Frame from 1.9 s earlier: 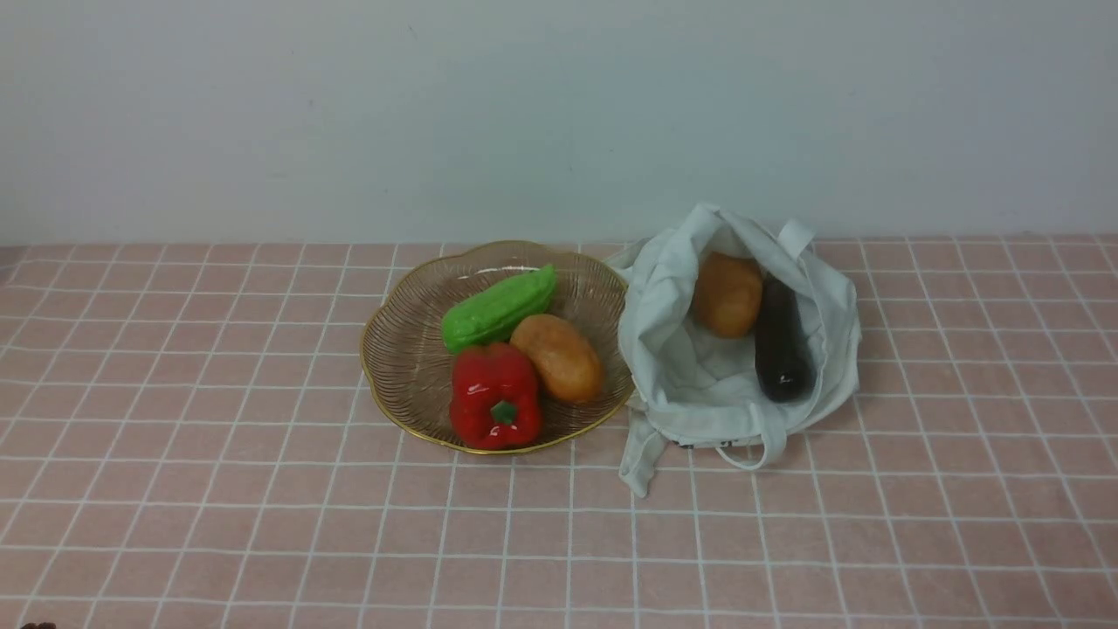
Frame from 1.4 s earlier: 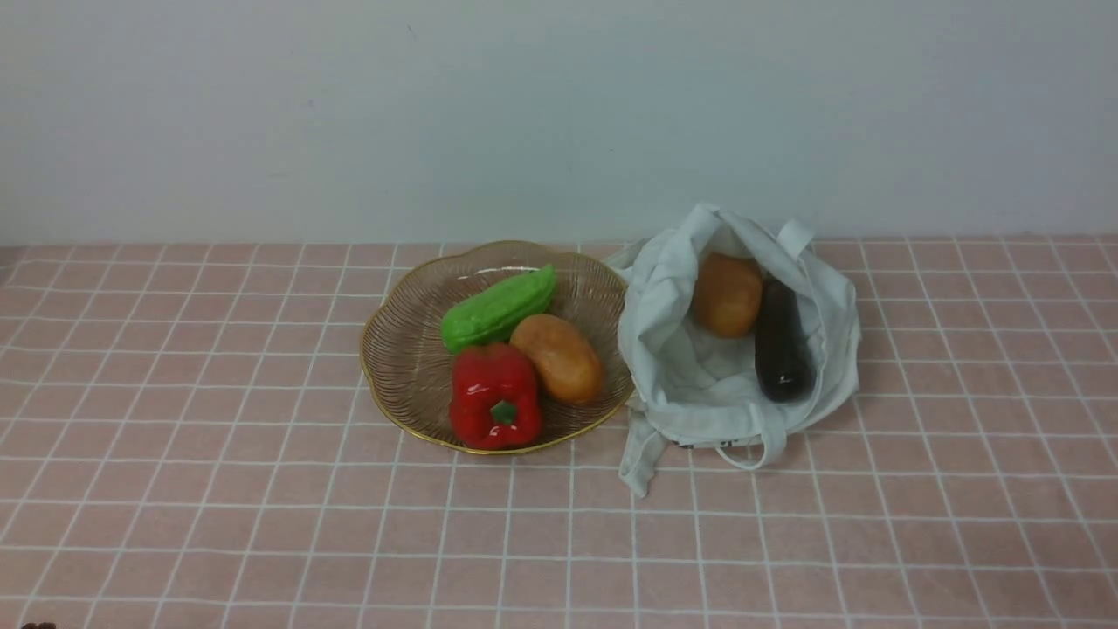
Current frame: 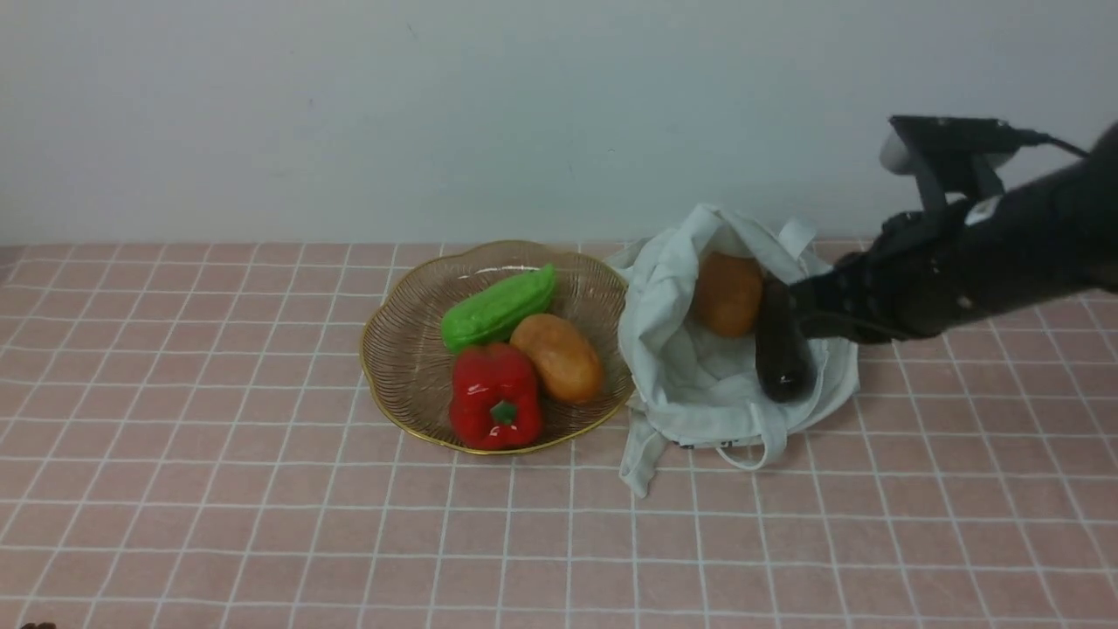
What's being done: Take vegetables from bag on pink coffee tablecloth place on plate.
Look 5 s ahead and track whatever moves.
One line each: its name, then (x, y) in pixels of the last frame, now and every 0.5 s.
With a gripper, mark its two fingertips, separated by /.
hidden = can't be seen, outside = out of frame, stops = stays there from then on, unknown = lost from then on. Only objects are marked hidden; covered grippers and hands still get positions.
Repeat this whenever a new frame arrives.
brown potato: (727, 294) (727, 294) (722, 292) (717, 291) (746, 311) (705, 302) (558, 269) (512, 305) (499, 312) (496, 321) (496, 321)
brown potato: (557, 356) (557, 356) (557, 356) (557, 356) (557, 356) (557, 356) (557, 356) (563, 356) (573, 359) (580, 365) (580, 365)
green cucumber: (498, 308) (498, 308) (498, 308) (498, 308) (498, 308) (498, 308) (498, 308) (495, 306) (493, 297) (493, 285) (493, 285)
robot's right gripper: (810, 321)/(815, 320) (747, 288)/(777, 290) (709, 283)/(765, 290) (696, 292)/(750, 298) (720, 307)/(773, 310) (759, 301)/(821, 293) (524, 282)/(576, 262) (519, 351)/(575, 324) (515, 268)/(583, 226) (688, 21)/(736, 3) (1101, 339)/(1101, 339)

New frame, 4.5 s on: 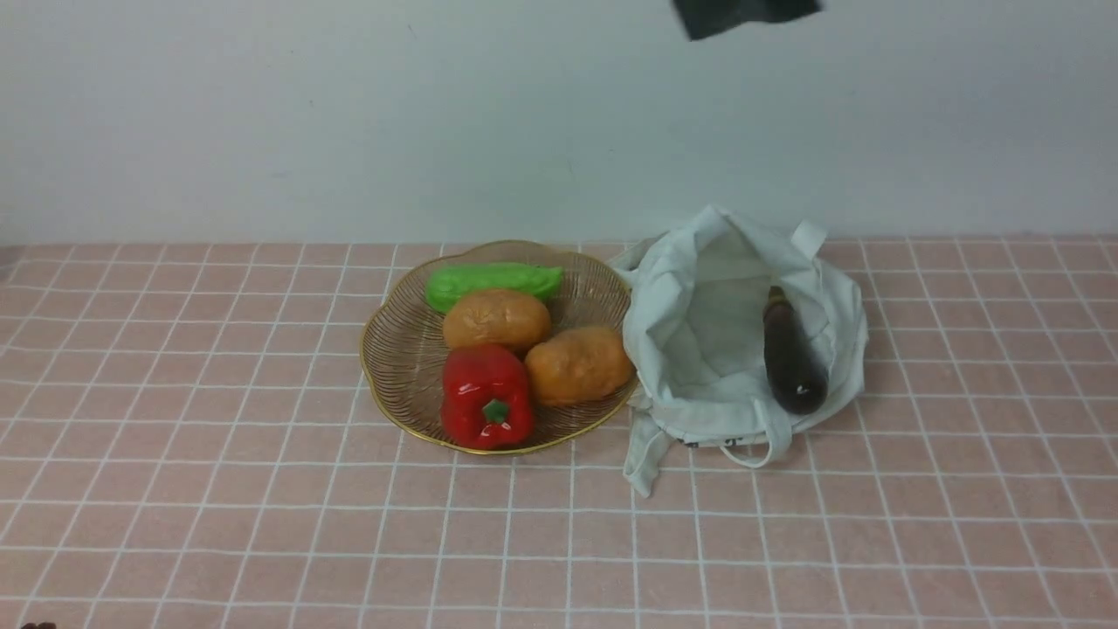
robot's right gripper: (688, 21)/(736, 3) (1101, 339)/(1101, 339) (1092, 408)/(1092, 408) (1091, 413)/(1091, 413) outside outside outside outside outside outside outside

